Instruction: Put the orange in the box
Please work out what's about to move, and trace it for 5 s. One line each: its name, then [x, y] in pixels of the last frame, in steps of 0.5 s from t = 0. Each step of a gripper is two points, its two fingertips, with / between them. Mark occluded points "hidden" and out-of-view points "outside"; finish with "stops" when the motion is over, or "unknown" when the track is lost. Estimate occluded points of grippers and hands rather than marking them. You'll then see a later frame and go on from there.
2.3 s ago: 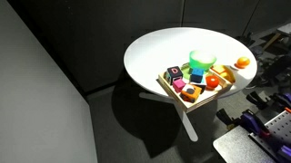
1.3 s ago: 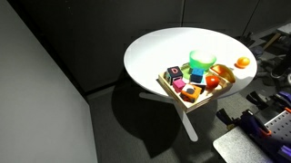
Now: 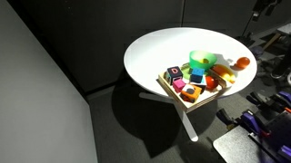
orange: [243, 62] [243, 62] [243, 62] [243, 62] [243, 62] [243, 62] [243, 62] [243, 62] [243, 62] [243, 61] [243, 56]
gripper: [268, 16]/[255, 21] [266, 19]/[254, 25] [266, 20]/[254, 25] [265, 21]/[254, 26] [264, 32]/[252, 37] [261, 44]/[252, 49] [257, 50]/[249, 56] [250, 53]/[243, 59] [250, 58]/[243, 63] [249, 59]/[244, 63] [249, 53]/[244, 58]

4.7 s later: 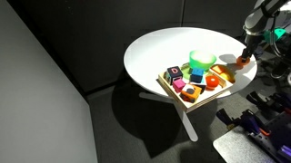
orange: [243, 61] [243, 53] [240, 47] [237, 43] [237, 43] [236, 44] [229, 42] [219, 42] [215, 48] [210, 52] [209, 53]
gripper: [249, 57]/[243, 62] [249, 51]/[244, 55] [246, 43]/[241, 48] [242, 40]/[238, 45] [242, 40]/[238, 45] [242, 40]/[238, 46] [235, 39]/[232, 44] [224, 37]/[222, 44] [219, 42]/[219, 49] [213, 46]/[216, 53] [212, 48]/[214, 55]

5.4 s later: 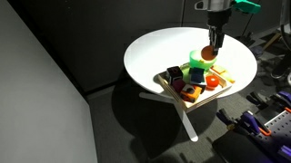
orange: [209, 53] [207, 55] [202, 57] [196, 59] [193, 60] [189, 61] [189, 68] [188, 72] stops
gripper: [213, 48]/[215, 54] [211, 49]/[214, 56] [207, 51]/[208, 58] [201, 53]/[198, 60] [197, 55]/[192, 61] [195, 56]/[190, 63] [195, 57]/[190, 63] [196, 55]/[189, 63] [197, 50]/[191, 58] [205, 42]/[198, 51] [219, 40]/[213, 50]

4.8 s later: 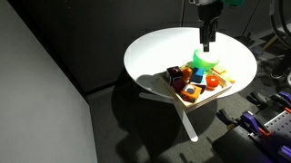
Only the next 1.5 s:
gripper: [213, 41]/[207, 50] [227, 37]/[220, 47] [235, 30]/[223, 39] [236, 29]/[223, 38]

